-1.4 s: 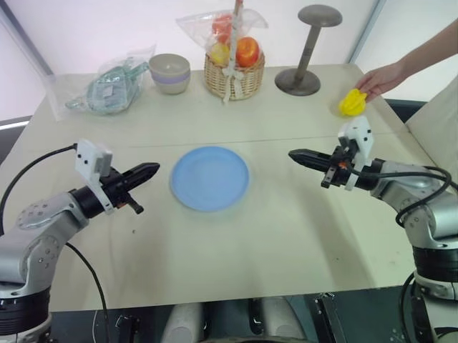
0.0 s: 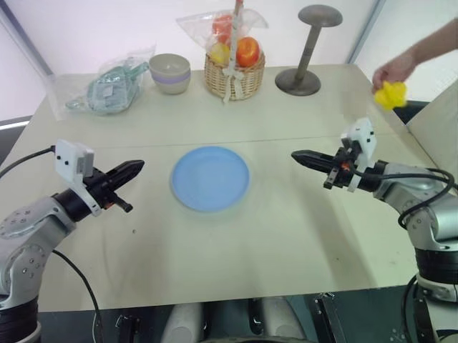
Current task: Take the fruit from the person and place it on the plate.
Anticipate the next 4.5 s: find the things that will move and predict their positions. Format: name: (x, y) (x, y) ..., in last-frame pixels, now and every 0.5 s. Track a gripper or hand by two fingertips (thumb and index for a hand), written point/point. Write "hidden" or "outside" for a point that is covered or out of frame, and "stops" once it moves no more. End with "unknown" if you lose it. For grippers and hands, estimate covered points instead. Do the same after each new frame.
yellow starfruit: (391, 95) (279, 85) (258, 94) (262, 92) (266, 91) (267, 94) (266, 104) (248, 128) (230, 152) (220, 171)
left gripper: (142, 161)/(144, 163) (139, 158)/(154, 166) (134, 150)/(160, 164) (138, 148)/(165, 162) (138, 149)/(166, 163) (137, 149)/(165, 163) (135, 149)/(163, 163) (138, 152)/(165, 168) (141, 156)/(167, 173) (143, 160)/(169, 177)
right gripper: (291, 155)/(293, 152) (290, 159)/(294, 152) (282, 154)/(299, 135) (267, 121)/(292, 102) (255, 101)/(280, 81) (258, 100)/(279, 83) (261, 108)/(279, 94) (242, 134)/(259, 118) (223, 160)/(239, 141) (210, 172)/(228, 150)
person's hand: (379, 88)/(374, 91) (276, 64)/(265, 69) (256, 71)/(244, 77) (257, 69)/(246, 75) (260, 68)/(250, 75) (267, 65)/(254, 70) (335, 61)/(324, 66) outside outside outside

